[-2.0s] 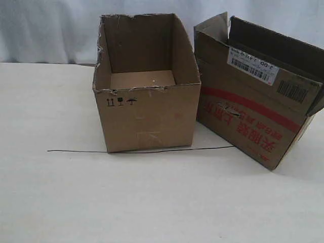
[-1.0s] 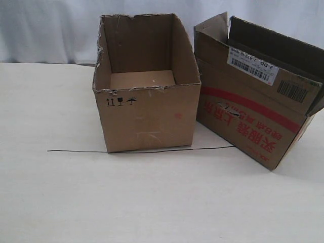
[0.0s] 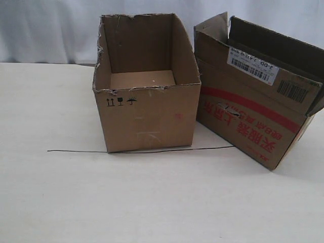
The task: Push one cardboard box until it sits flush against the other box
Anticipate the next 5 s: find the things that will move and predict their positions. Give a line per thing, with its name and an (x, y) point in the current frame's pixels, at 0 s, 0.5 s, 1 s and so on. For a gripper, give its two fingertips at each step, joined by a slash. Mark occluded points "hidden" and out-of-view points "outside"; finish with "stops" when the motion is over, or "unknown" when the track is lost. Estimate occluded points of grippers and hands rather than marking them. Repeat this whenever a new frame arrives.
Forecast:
cardboard box with red print: (258, 89) (258, 89) (258, 89) (258, 89) (258, 89) (258, 89) (258, 89) (258, 89) (258, 89) (255, 85) (252, 82)
robot's right gripper: outside outside outside outside outside outside outside outside (307, 137)/(309, 138) (288, 122)/(290, 123) (275, 120)/(276, 120)

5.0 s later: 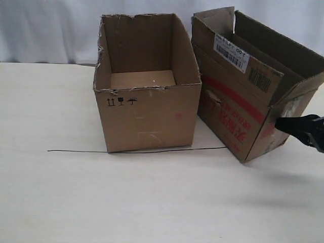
cardboard box with red print: (252, 82) (239, 80) (239, 80) (239, 80) (238, 80) (232, 79) (230, 78) stops
robot's right gripper: (275, 120)/(276, 120) (245, 114)/(246, 115) outside (319, 47)/(320, 48) (277, 83)/(277, 84) (252, 89)/(253, 90) (252, 89)/(253, 90) (249, 88)/(249, 90) (248, 86)/(249, 87) (302, 64)/(303, 65) outside

